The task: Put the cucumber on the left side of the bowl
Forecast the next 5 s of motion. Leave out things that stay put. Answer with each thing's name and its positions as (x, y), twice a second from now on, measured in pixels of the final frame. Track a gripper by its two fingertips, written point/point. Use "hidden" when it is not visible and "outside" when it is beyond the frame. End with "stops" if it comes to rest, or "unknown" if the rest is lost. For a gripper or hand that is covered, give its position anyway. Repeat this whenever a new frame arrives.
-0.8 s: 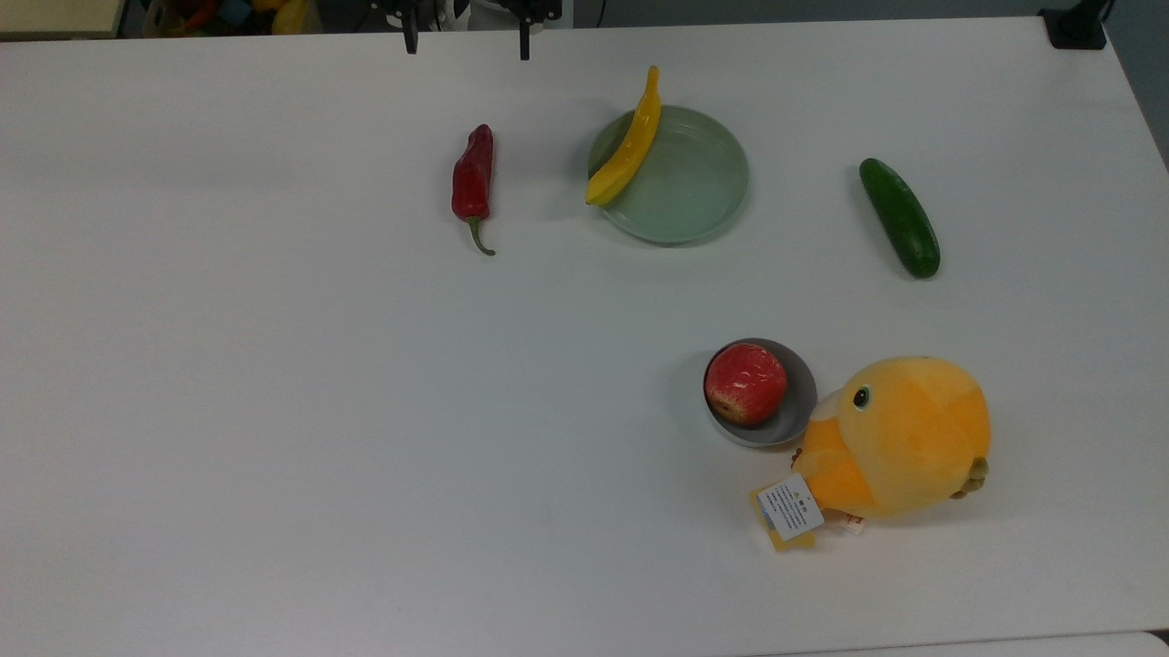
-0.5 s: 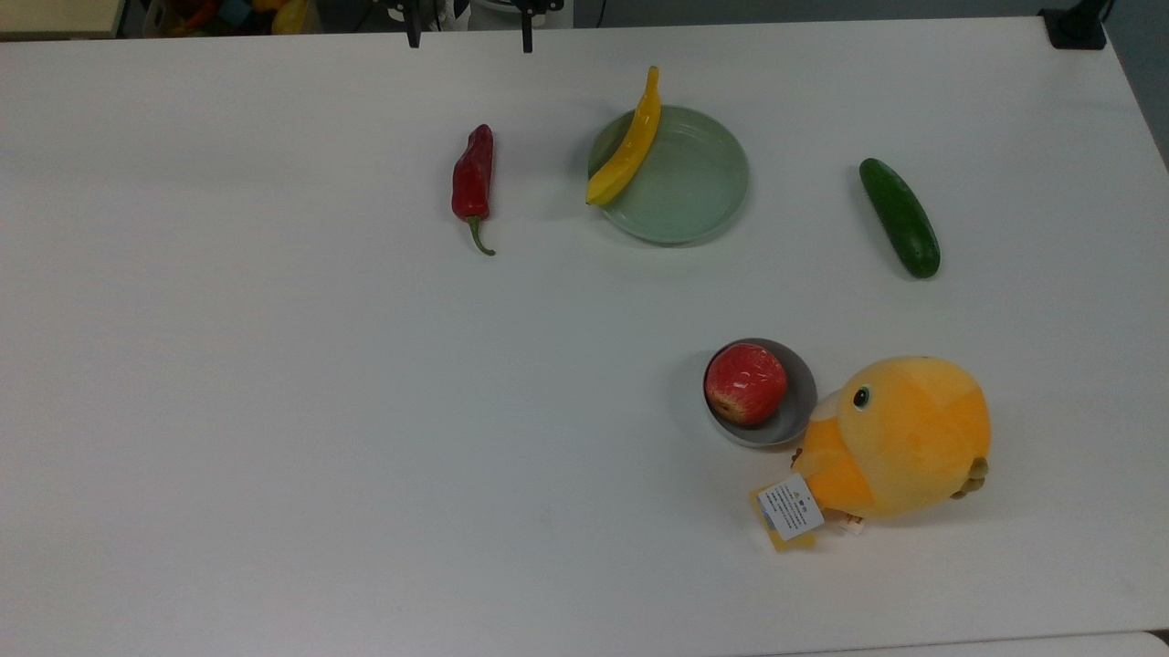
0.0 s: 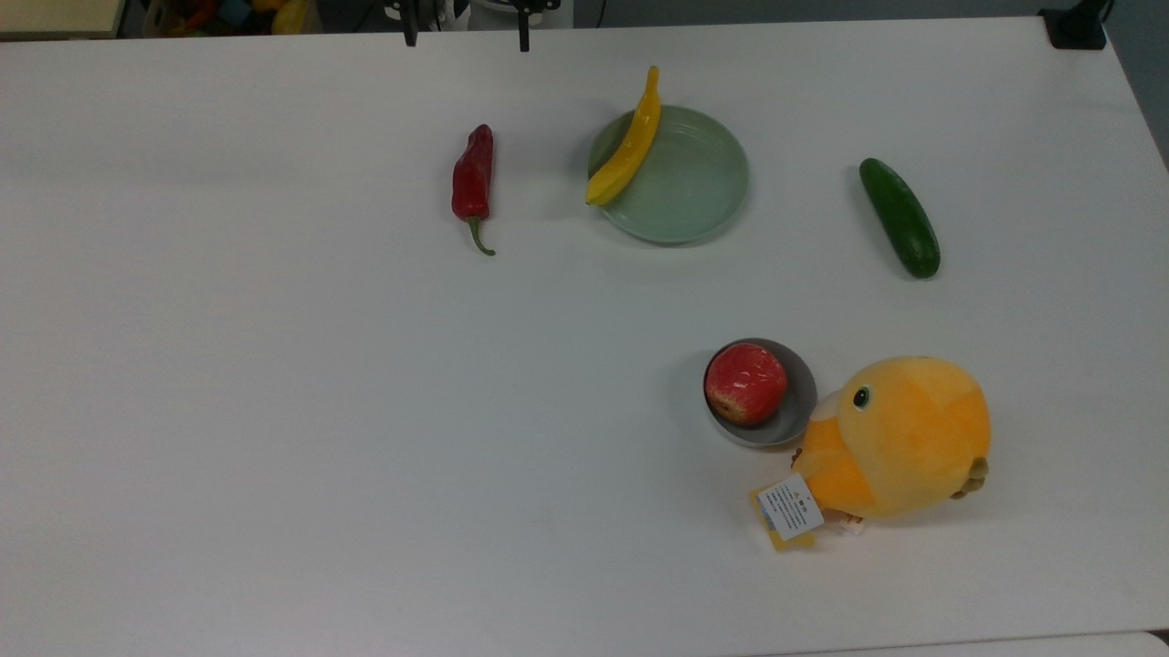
black two-finger gripper: (411, 46)/(524, 51) (409, 46)/(522, 51) (425, 51)/(536, 54) (537, 92)/(639, 83) (678, 138)/(772, 122) (756, 174)/(844, 157) (835, 201)/(918, 185) (882, 201)/(960, 184) (879, 213)/(955, 193) (880, 229)/(933, 211) (884, 238)/(927, 220)

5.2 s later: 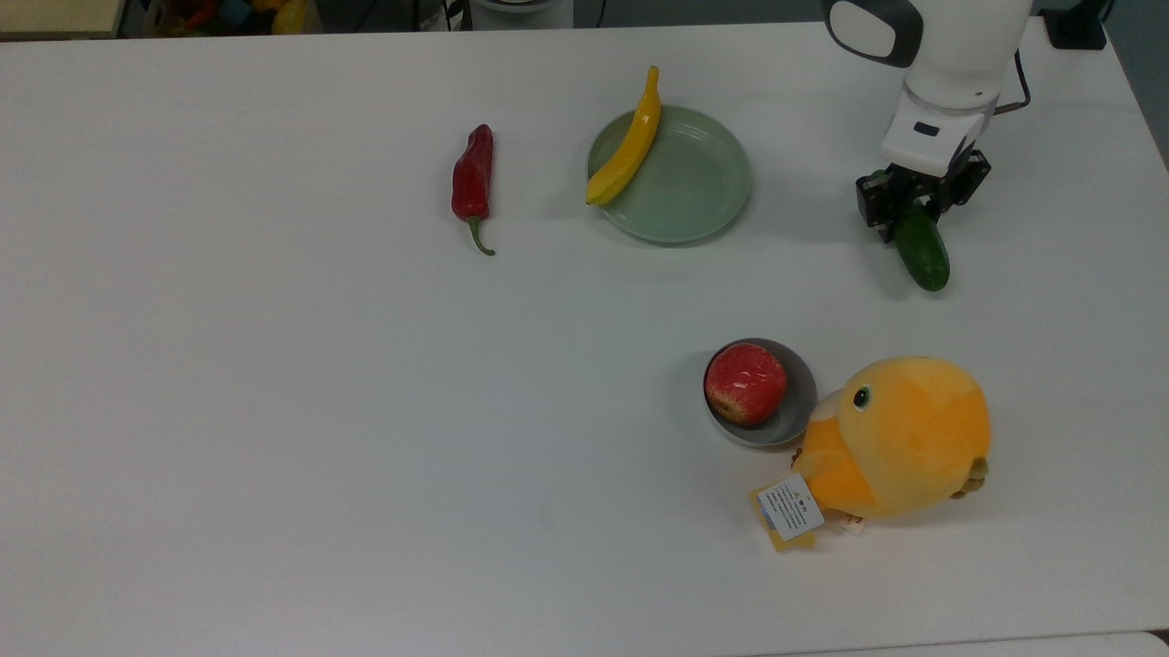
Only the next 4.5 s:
green cucumber: (911, 230) (834, 283) (810, 299) (822, 318) (827, 320) (827, 323) (816, 327) stops
black two-finger gripper: (886, 241)/(930, 223) (810, 292)/(858, 279) (784, 308)/(834, 295) (795, 327)/(846, 312) (802, 331)/(851, 316) (801, 334)/(851, 320) (792, 338)/(850, 328) (787, 331)/(858, 322) (787, 302)/(880, 289) (652, 123)/(752, 127)

